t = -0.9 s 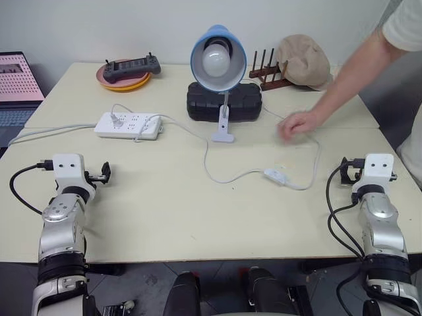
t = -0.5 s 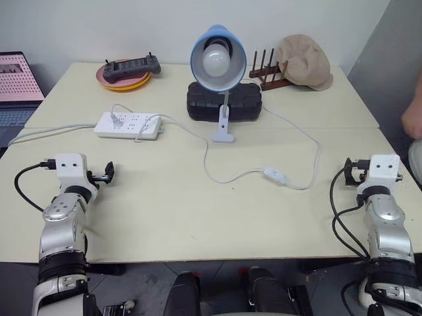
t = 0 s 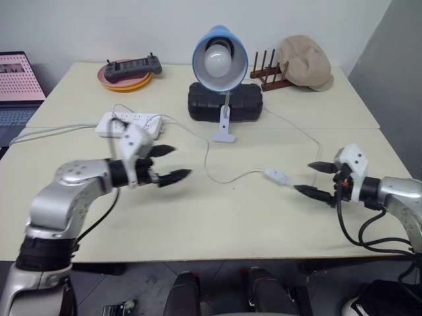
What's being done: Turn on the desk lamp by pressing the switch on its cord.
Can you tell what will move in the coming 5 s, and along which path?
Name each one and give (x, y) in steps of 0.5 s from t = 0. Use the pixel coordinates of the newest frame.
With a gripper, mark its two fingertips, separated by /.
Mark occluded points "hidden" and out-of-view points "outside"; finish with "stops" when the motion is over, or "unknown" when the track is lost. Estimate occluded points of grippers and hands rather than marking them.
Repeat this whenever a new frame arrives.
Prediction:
white inline cord switch: (276, 176) (273, 175) (271, 173) (253, 150) (247, 155) (248, 154) (248, 153) stops
left gripper: (176, 149)/(193, 171) (208, 156)/(219, 183) (232, 161)/(239, 192) (249, 165)/(250, 166) (252, 152)/(253, 151) (248, 150)/(249, 149) (244, 150)/(246, 149) (251, 153)/(253, 152) (249, 152)/(251, 151) stops
right gripper: (293, 186)/(307, 165) (280, 184)/(290, 169) (269, 181)/(275, 172) (250, 159)/(258, 149) (243, 165)/(252, 153) (244, 164)/(252, 153) (243, 163)/(252, 151) stops

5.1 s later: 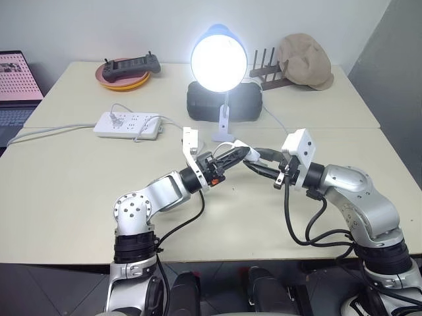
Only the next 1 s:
left gripper: (249, 149)/(251, 147) (249, 147)/(251, 146) (232, 160)/(233, 156)

